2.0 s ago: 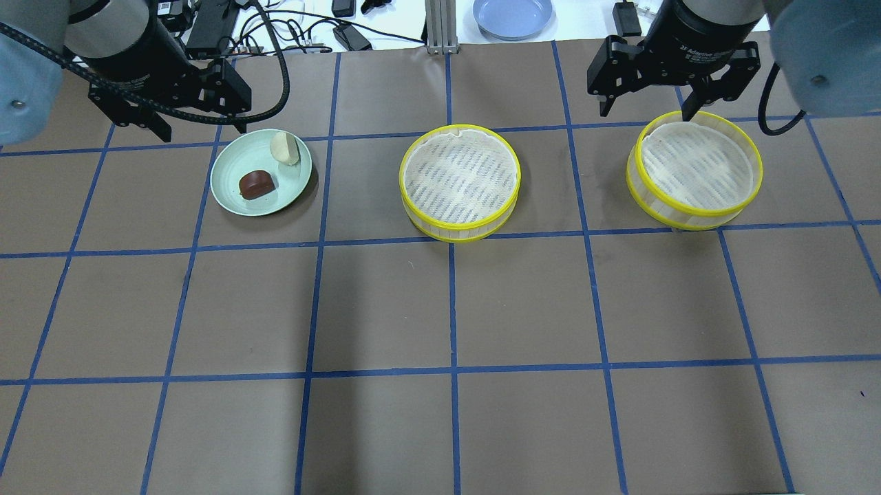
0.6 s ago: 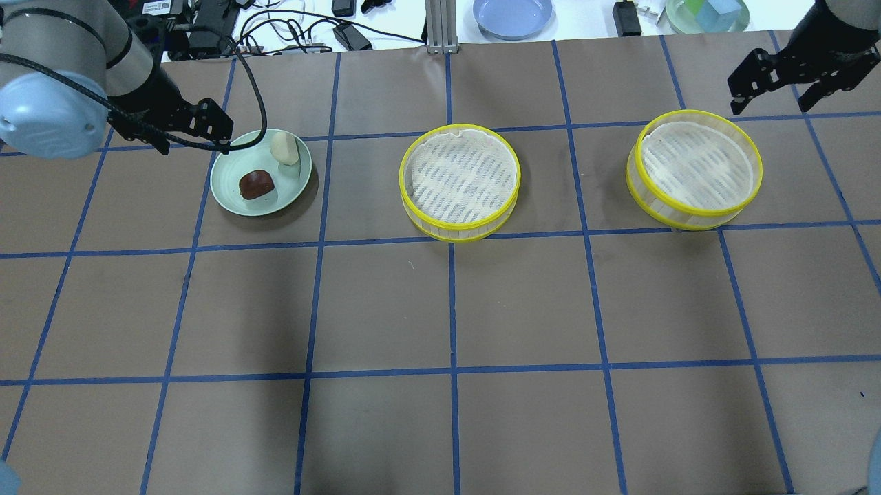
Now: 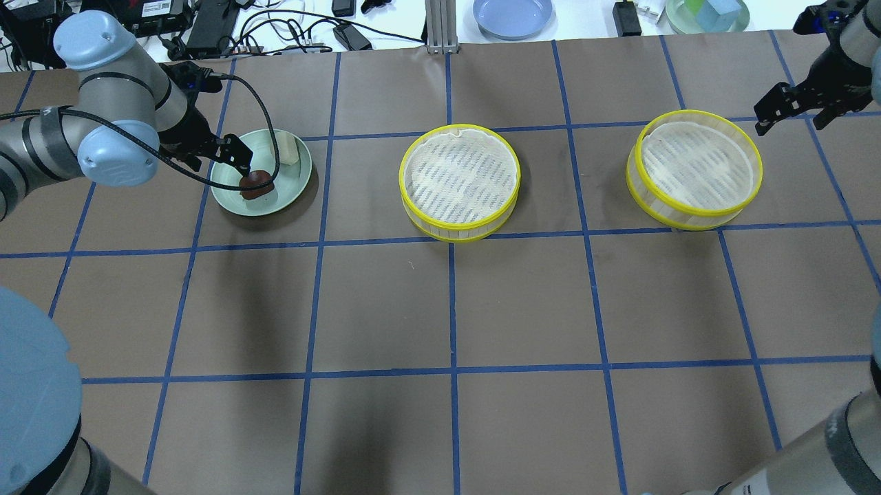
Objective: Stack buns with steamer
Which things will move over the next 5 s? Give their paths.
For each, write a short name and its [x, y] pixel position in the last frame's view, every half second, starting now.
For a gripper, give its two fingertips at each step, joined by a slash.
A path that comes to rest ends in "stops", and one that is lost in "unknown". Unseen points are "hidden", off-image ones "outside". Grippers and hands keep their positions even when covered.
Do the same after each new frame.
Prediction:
white bun: [285, 147] [285, 147] [285, 147] [285, 147] [310, 122] [389, 103] [406, 134] [424, 164] stops
yellow-rimmed steamer tray: [694, 169] [694, 169] [694, 169] [694, 169] [694, 169] [694, 169] [695, 169] [696, 169] [699, 149] [649, 125] [542, 114]
robot's left gripper: [202, 168]/[247, 172] [234, 149]/[274, 149] [251, 148]/[288, 142] [272, 153]/[287, 149] [292, 114]/[296, 112] [397, 100]/[399, 98] [439, 133]/[443, 129] [423, 147]/[453, 119] [399, 135]/[439, 104] [289, 122]/[335, 102] [214, 155]/[262, 144]
robot's right gripper: [761, 130]/[815, 125] [757, 148]/[807, 144] [746, 153]/[793, 150] [746, 154]/[783, 151] [747, 154]/[778, 150] [747, 154]/[772, 151] [742, 157]/[762, 155] [749, 156]/[757, 155] [758, 142]/[762, 142] [720, 114]/[726, 114] [606, 115]/[611, 115]

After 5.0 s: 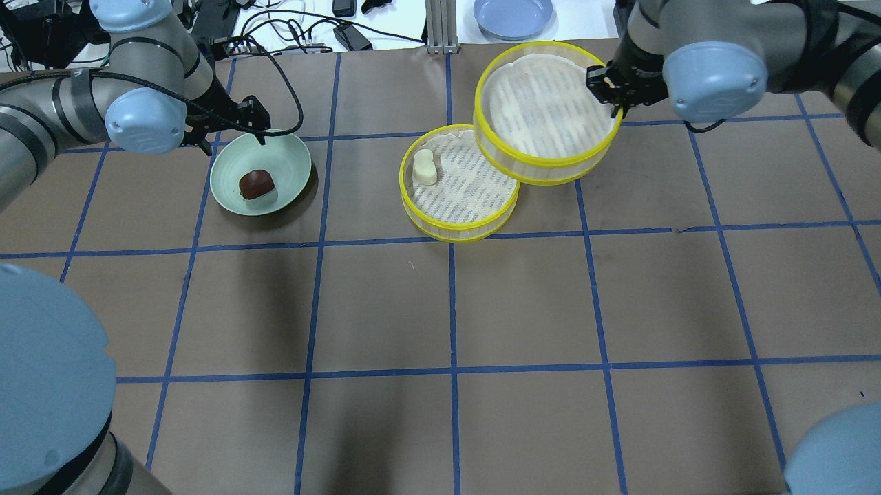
brown bun: [256, 184] [256, 184] [254, 184] [253, 166] [271, 138] [353, 105] [408, 100] [431, 116] [443, 127] stops
yellow-rimmed steamer tray: [546, 113] [498, 126] [465, 143] [459, 156] [461, 161] stops
robot's left gripper: [215, 152]/[264, 141] [227, 185]/[270, 171] [239, 197]/[276, 185] [254, 177]/[266, 171] [290, 127]/[298, 119] [363, 96]/[368, 87] [423, 116]/[428, 106] [423, 140]/[445, 100] [389, 139]/[423, 96] [279, 122]/[333, 98] [174, 132]/[242, 123]
robot's right gripper: [616, 112]/[622, 113] [548, 138]/[553, 139] [528, 157]/[533, 158] [521, 165]/[525, 166] [522, 174]/[527, 175] [518, 175]/[527, 177] [509, 163]/[536, 170] [537, 121]/[592, 130] [621, 107]/[689, 110] [640, 104]/[717, 106] [645, 105]/[724, 107]

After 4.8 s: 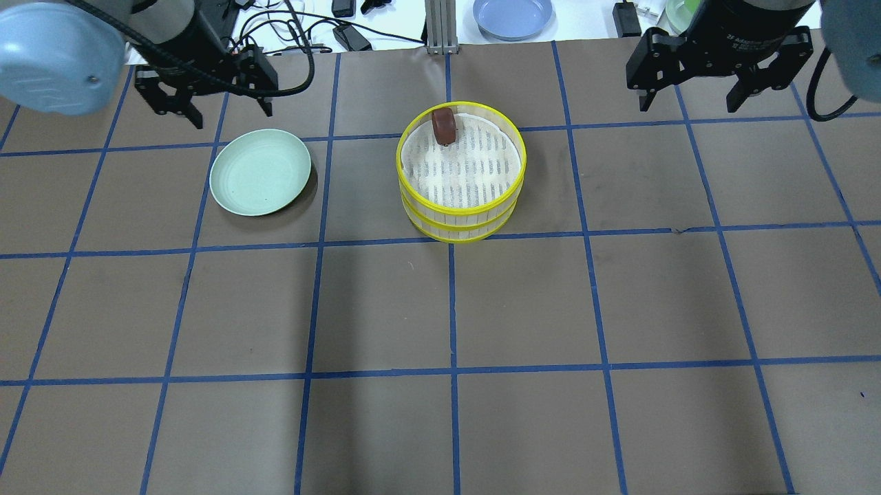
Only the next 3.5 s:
robot's left gripper: [204, 125]/[267, 113] [153, 147]/[225, 138] [147, 151]/[221, 142] [141, 148]/[216, 138] [138, 149]/[213, 140] [146, 156]/[219, 147] stops

